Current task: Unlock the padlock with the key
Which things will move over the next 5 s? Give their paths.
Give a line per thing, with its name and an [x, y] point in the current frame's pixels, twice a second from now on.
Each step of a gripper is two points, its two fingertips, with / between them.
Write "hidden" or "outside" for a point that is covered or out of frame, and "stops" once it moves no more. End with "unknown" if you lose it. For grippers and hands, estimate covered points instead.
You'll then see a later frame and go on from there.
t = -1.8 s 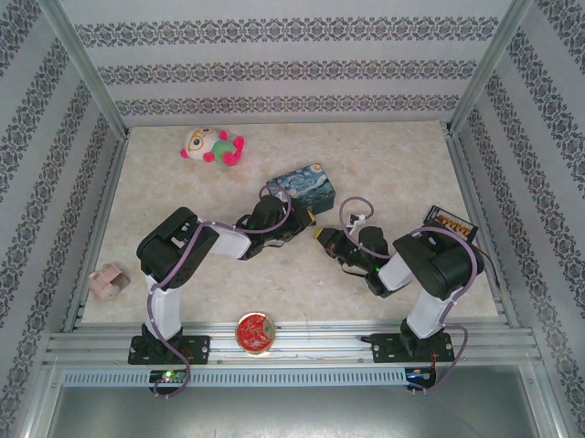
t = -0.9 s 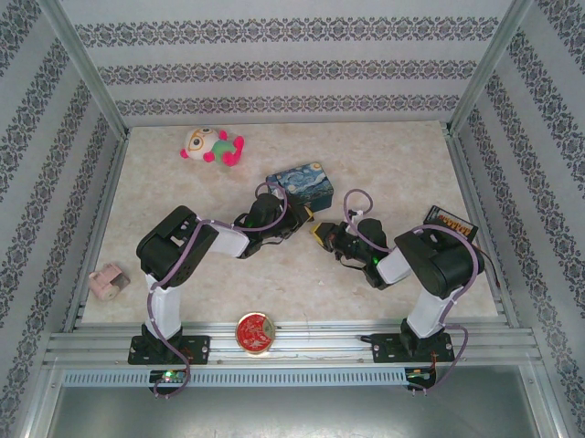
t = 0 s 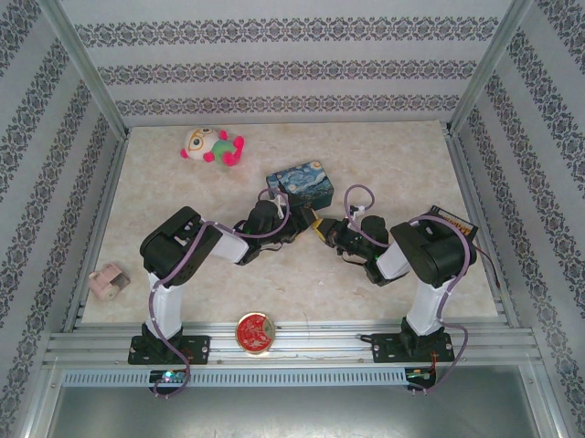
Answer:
robot's left gripper: [306, 227]/[316, 218] [302, 223]/[311, 215] [303, 214]/[309, 209] stops

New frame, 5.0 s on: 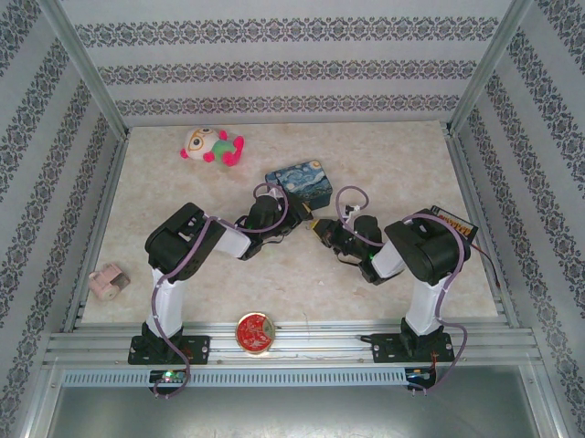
robot's right gripper: [312, 224]/[313, 224] [313, 223]/[313, 224] [312, 217]/[313, 219] [321, 211]/[326, 217] [327, 225]/[338, 227] [319, 240]/[335, 237] [309, 238]/[323, 232] [310, 236]/[321, 230] [312, 230]/[318, 227] [313, 229]/[315, 228] [313, 229]/[313, 229]

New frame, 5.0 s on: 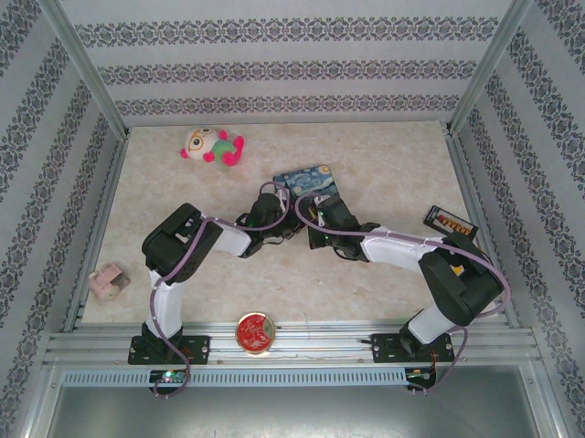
small silver key: hidden hidden [312, 225] [315, 225] [311, 227] [310, 227] [309, 227] [309, 227] [310, 228] [311, 231] [316, 238]
robot's left gripper: [312, 218]/[313, 217] [311, 219]/[313, 216] [305, 223]/[315, 213] [296, 218]/[313, 204] [282, 211]/[300, 199] [259, 196]/[284, 188] [245, 189]/[274, 184] [242, 190]/[272, 186] [244, 183]/[274, 180] [244, 183]/[273, 182] [251, 187]/[282, 189]
robot's right gripper: [313, 229]/[313, 229] [312, 229]/[312, 229] [316, 222]/[317, 222] [316, 220]/[317, 221] [314, 224]/[319, 225] [320, 223]/[328, 226] [314, 220]/[326, 224] [306, 219]/[320, 223] [309, 220]/[319, 223] [312, 221]/[317, 222] [315, 228]/[317, 229]

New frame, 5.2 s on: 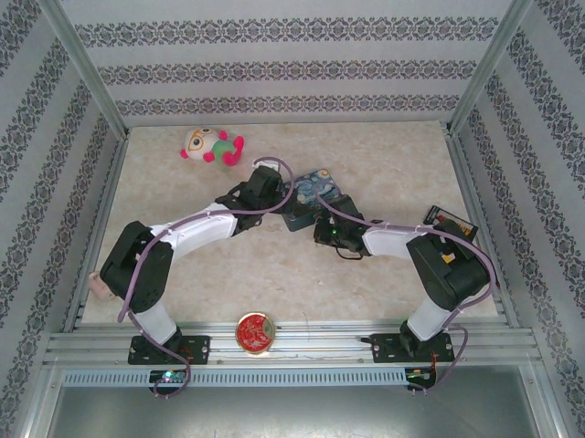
robot's left gripper: [258, 189]/[289, 194] [261, 199]/[291, 205] [261, 199]/[291, 205] [261, 199]/[291, 205] [260, 199]/[291, 205] [260, 198]/[290, 205] [274, 189]/[305, 197] [272, 198]/[302, 207] stops
robot's right gripper: [318, 233]/[320, 233] [323, 233]/[327, 234] [327, 235]/[333, 237] [328, 234]/[331, 235] [329, 232]/[330, 233] [328, 229]/[330, 230] [328, 229]/[329, 230] [327, 229]/[328, 230] [324, 228]/[326, 229] stops

